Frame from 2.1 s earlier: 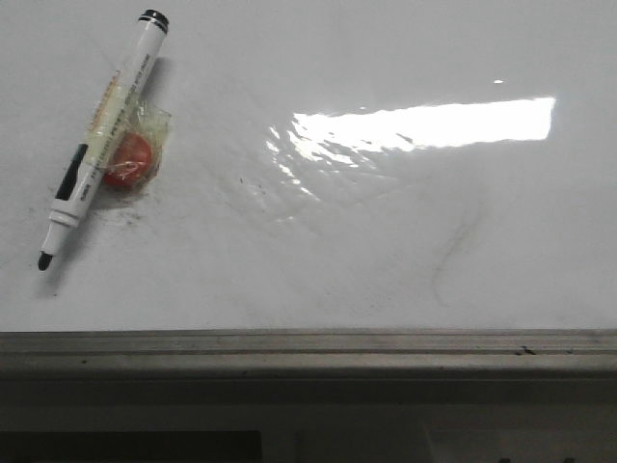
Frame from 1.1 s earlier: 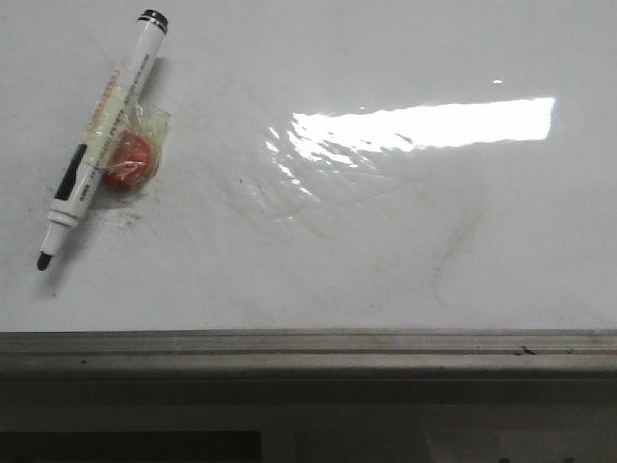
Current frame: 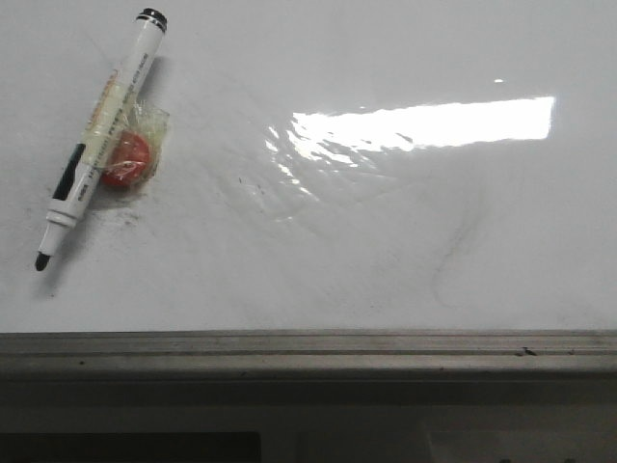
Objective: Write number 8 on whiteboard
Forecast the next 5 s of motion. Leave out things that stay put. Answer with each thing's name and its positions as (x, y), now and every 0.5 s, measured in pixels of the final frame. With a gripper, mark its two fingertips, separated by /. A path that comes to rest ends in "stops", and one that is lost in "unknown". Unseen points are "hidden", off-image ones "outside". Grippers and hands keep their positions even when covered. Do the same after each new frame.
white marker with taped red magnet: (105, 140) (105, 140) (105, 140) (105, 140) (105, 140) (110, 133) (133, 122) (196, 110) (207, 95) (210, 104) (236, 69)
left gripper: outside outside outside outside (66, 188)/(44, 162) (104, 200)/(72, 177) (104, 196)/(80, 172) (143, 204)/(125, 160) (158, 190)/(138, 137) (150, 209)/(133, 159) outside
right gripper: outside outside outside outside outside outside outside (479, 47)/(538, 39) (246, 31)/(324, 31) (241, 43)/(292, 45) (260, 5)/(304, 12)

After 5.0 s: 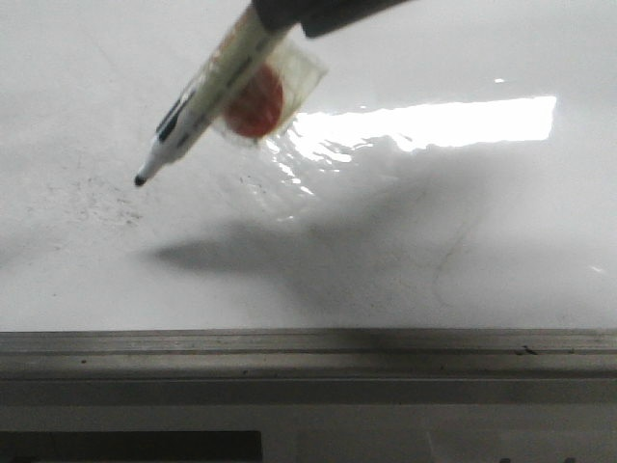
white marker with taped red magnet: (236, 69) (291, 17) (328, 36) (287, 15) (278, 6) (278, 40) (278, 82) (273, 83) (195, 101) (103, 119) (89, 136)
left gripper: outside outside outside outside outside (114, 135)/(80, 90) (271, 135)/(228, 97) (271, 144)/(237, 112) (198, 145)/(164, 130) (110, 147)/(72, 157) (100, 159)/(59, 171)
right gripper: (260, 5)/(304, 12) outside outside outside outside outside (298, 2)/(336, 12) (291, 2)/(332, 12) (261, 0)/(343, 2) (251, 0)/(352, 5) (255, 0)/(356, 9)

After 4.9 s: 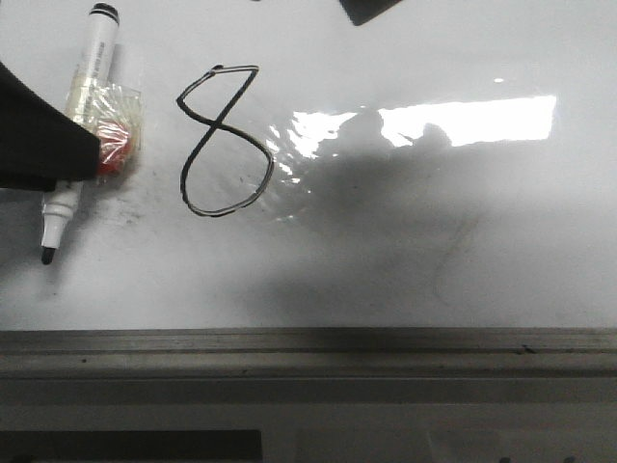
white marker with taped red magnet: (88, 133) (94, 149) stops
left gripper: (96, 158)/(58, 166) (115, 162)/(64, 191) outside outside outside outside outside outside outside outside outside

